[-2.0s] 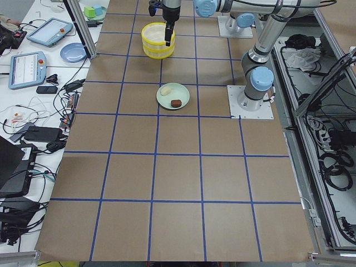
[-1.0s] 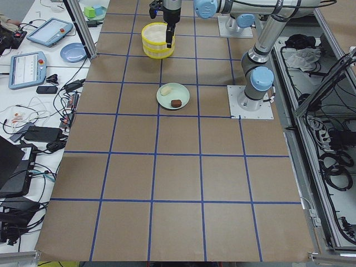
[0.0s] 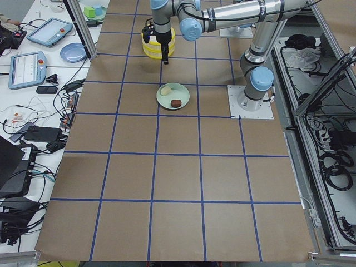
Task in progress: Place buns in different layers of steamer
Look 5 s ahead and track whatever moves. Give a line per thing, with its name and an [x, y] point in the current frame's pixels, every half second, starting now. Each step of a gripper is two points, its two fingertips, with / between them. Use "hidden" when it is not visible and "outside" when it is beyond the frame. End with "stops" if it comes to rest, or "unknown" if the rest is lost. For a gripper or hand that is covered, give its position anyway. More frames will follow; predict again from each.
white bun: [166, 91] [166, 91] [166, 91] [165, 90] [163, 89] [160, 87] [157, 77] [154, 63] [154, 55] [153, 47] [152, 41]
yellow steamer layer: [158, 36] [158, 36] [158, 36] [158, 36] [158, 36] [158, 35] [158, 30] [159, 22] [162, 17] [165, 13] [167, 8]
robot's left gripper: [167, 64]/[167, 52] [166, 76]/[164, 64] [168, 86]/[165, 75] [168, 92]/[166, 82] [168, 94]/[166, 86] [164, 90]/[164, 88] [157, 78]/[157, 77] [155, 64]/[155, 63] [154, 49]/[153, 48] [154, 38]/[154, 37] [158, 35]/[157, 34]
robot's right gripper: outside outside [164, 14]/[165, 6] [159, 25]/[160, 19] [160, 26]/[160, 24] [160, 26]/[160, 25] [160, 26]/[160, 25] [161, 15]/[162, 15] [165, 2]/[165, 2] stops

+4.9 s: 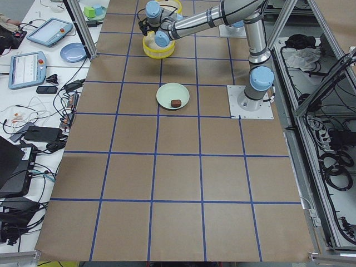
yellow steamer layer: [167, 8] [166, 8] hidden hidden hidden hidden [159, 35] stops
robot's left gripper: [157, 35]/[157, 34] [160, 38]/[156, 28] [161, 38]/[155, 26] [157, 42]/[152, 29] [156, 57]/[153, 45] [163, 77]/[163, 66] [176, 93]/[175, 82] [178, 98]/[176, 87] [177, 103]/[176, 91] [176, 105]/[175, 95] [174, 103]/[174, 101]
robot's right gripper: [167, 2]/[168, 1] [167, 2]/[167, 1] [167, 2]/[167, 2] [166, 4]/[166, 4] [163, 15]/[163, 15] [162, 24]/[162, 24] [162, 25]/[162, 25] [162, 25]/[162, 25] [162, 27]/[163, 25] [159, 10]/[161, 4] outside

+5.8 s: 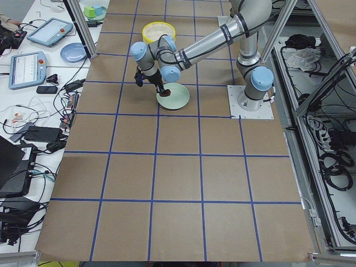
brown bun: [165, 93] [158, 67] hidden hidden hidden [153, 36] stops
robot's left gripper: [164, 93]/[164, 92] [157, 68]/[157, 68] [154, 41]/[154, 40] [155, 26]/[155, 25] [157, 25]/[156, 24] [158, 30]/[154, 19] [153, 36]/[149, 23] [155, 48]/[154, 36] [166, 45]/[167, 34] [170, 40]/[171, 30] [171, 38]/[172, 27]

